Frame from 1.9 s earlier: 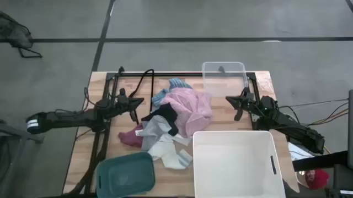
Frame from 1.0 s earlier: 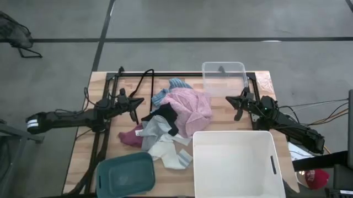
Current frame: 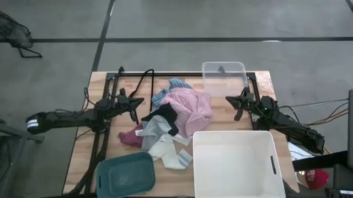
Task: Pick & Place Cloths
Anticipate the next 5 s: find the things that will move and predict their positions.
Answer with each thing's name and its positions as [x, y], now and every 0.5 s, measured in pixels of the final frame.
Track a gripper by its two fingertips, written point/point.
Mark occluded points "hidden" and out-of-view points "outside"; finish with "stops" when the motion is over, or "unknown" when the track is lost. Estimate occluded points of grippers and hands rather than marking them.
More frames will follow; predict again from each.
robot's right gripper: [225, 98]/[225, 98] [225, 98]/[225, 98] [227, 93]/[227, 93] [227, 92]/[227, 92] [228, 91]/[229, 91] [232, 90]/[232, 90] [211, 90]/[211, 90] [187, 95]/[188, 92] [174, 109]/[175, 101] [169, 115]/[170, 107] [170, 115]/[170, 111]

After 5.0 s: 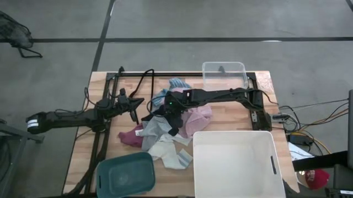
black sock: [164, 117] [164, 114] [181, 97] [213, 75] [216, 76] [217, 80] stops
robot's right gripper: [170, 115]/[170, 111] [173, 103]/[173, 103] [194, 73]/[195, 72] [224, 49]/[224, 49] [232, 51]/[233, 51] [229, 62]/[230, 61] [220, 69]/[224, 66] [190, 91]/[195, 82] [180, 109]/[183, 98] [181, 114]/[183, 105] [181, 113]/[181, 112]

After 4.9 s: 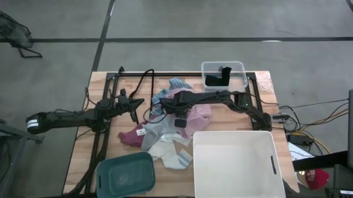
pink shirt: [189, 110] [186, 106] [187, 86] [198, 93] [208, 101] [210, 113] [209, 127] [209, 141] stops
robot's right gripper: [181, 113]/[181, 113] [180, 102]/[180, 102] [190, 84]/[190, 83] [206, 76]/[206, 76] [218, 96]/[218, 95] [252, 138]/[251, 137] [233, 172]/[232, 170] [224, 166]/[227, 158] [202, 133]/[207, 123] [195, 117]/[202, 108] [194, 128]/[201, 119]

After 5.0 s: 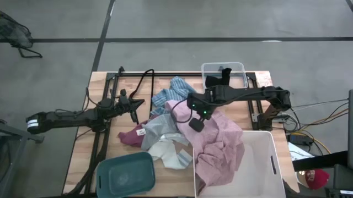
robot's right gripper: [194, 128]/[201, 119] [195, 125]/[195, 124] [185, 122]/[185, 122] [177, 126]/[178, 121] [196, 129]/[200, 118] [198, 133]/[204, 123] [198, 133]/[203, 122] [196, 132]/[200, 123] [196, 133]/[198, 124] [190, 135]/[191, 125] [182, 131]/[184, 123]

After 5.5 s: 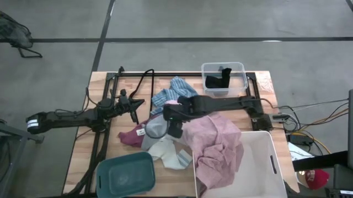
pink shirt: [210, 142] [210, 142] [211, 142] [211, 142] [211, 141] [211, 141] [214, 143] [220, 158] [220, 165] [220, 170] [220, 170]
robot's right gripper: [172, 122]/[174, 116] [174, 122]/[176, 118] [182, 116]/[186, 106] [182, 115]/[184, 109] [182, 111]/[183, 111] [196, 104]/[196, 104] [220, 126]/[220, 125] [236, 170]/[236, 169] [231, 186]/[231, 185] [222, 162]/[223, 159] [212, 137]/[214, 128]

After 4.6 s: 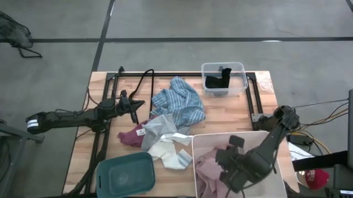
blue striped shirt: [178, 103] [178, 103] [178, 103] [178, 103] [178, 103] [178, 103] [178, 103] [178, 103] [179, 100] [184, 102] [225, 137]
grey cloth: [158, 129] [158, 129] [158, 129] [158, 129] [158, 129] [158, 129] [158, 129] [159, 127] [160, 119] [162, 118] [164, 118]
maroon cloth: [136, 135] [136, 135] [136, 135] [136, 135] [136, 135] [136, 135] [137, 134] [138, 132] [142, 127] stops
robot's right gripper: [221, 159]/[222, 154] [212, 128]/[215, 119] [189, 97]/[192, 88] [171, 98]/[174, 89] [169, 106]/[172, 98] [174, 113]/[178, 105] [175, 117]/[179, 109] [177, 113]/[177, 113] [176, 96]/[176, 96] [192, 91]/[192, 91] [241, 124]/[241, 124]

